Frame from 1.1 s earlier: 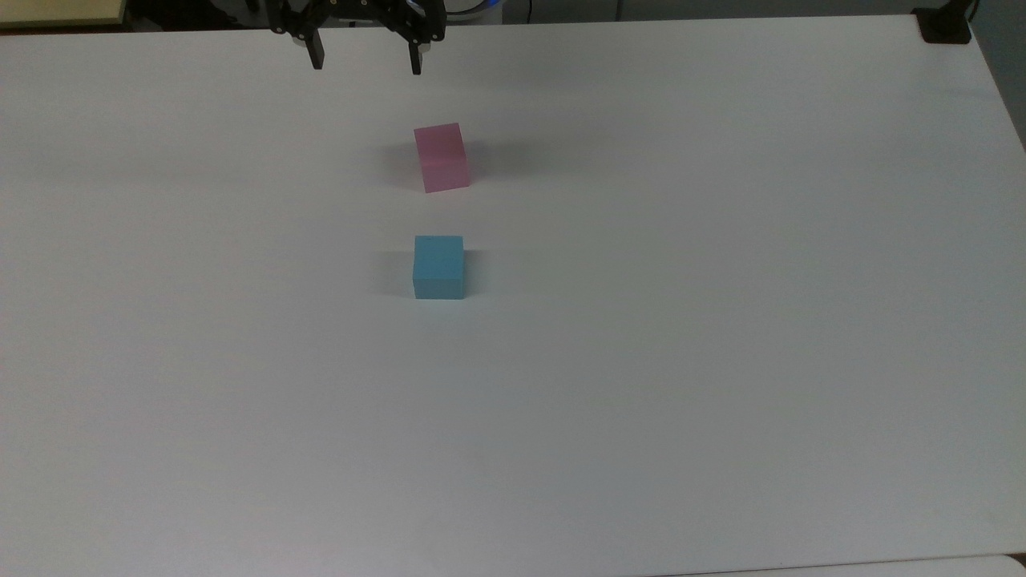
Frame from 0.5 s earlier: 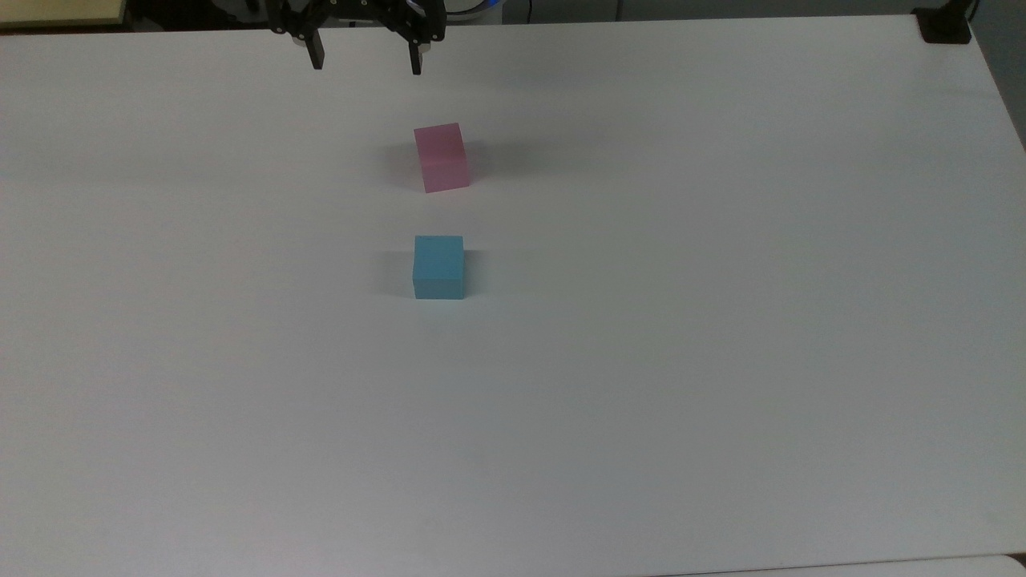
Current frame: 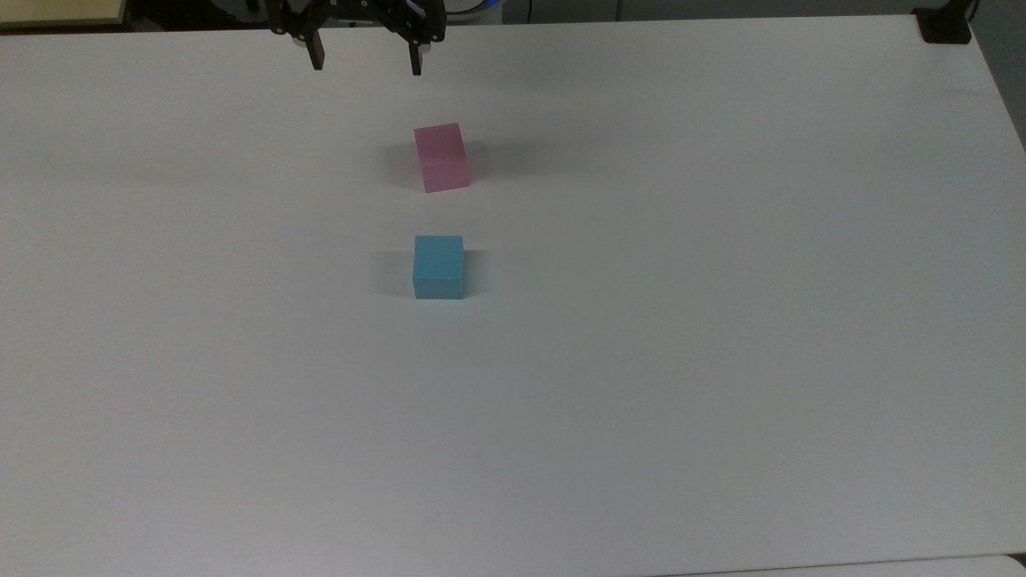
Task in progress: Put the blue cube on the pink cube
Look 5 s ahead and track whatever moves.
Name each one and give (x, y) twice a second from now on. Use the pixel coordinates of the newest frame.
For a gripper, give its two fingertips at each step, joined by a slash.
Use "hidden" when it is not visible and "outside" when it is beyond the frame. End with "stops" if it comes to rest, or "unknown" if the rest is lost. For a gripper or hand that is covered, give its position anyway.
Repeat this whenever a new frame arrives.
blue cube: (439, 268) (439, 268) (439, 268) (439, 268) (439, 268) (439, 268) (439, 268) (439, 268) (442, 269) (405, 248) (394, 150)
black robot gripper: (317, 67)/(417, 74) (325, 123)/(422, 128) (390, 191)/(478, 189) (405, 228)/(487, 227) (414, 242)/(494, 240) (411, 248)/(489, 246) (404, 256)/(482, 255) (405, 267)/(481, 265) (416, 269)/(468, 267) (376, 245)/(435, 245) (362, 147)/(424, 146)

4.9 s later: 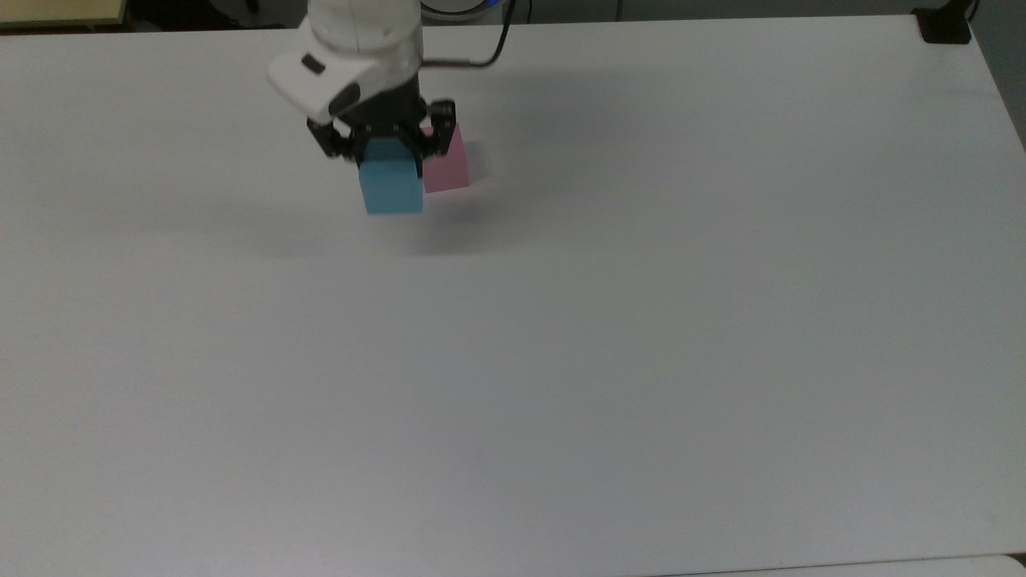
blue cube: (390, 176) (406, 80) (431, 87) (452, 120) (451, 124) stops
black robot gripper: (357, 173)/(420, 173) (376, 78)/(435, 77) (404, 85)/(459, 80) (427, 120)/(478, 115) (423, 123)/(477, 118) (415, 127)/(481, 120) (401, 124)/(482, 117) (362, 99)/(448, 95) (269, 29)/(365, 31) (254, 40)/(352, 44) (237, 53)/(337, 59)

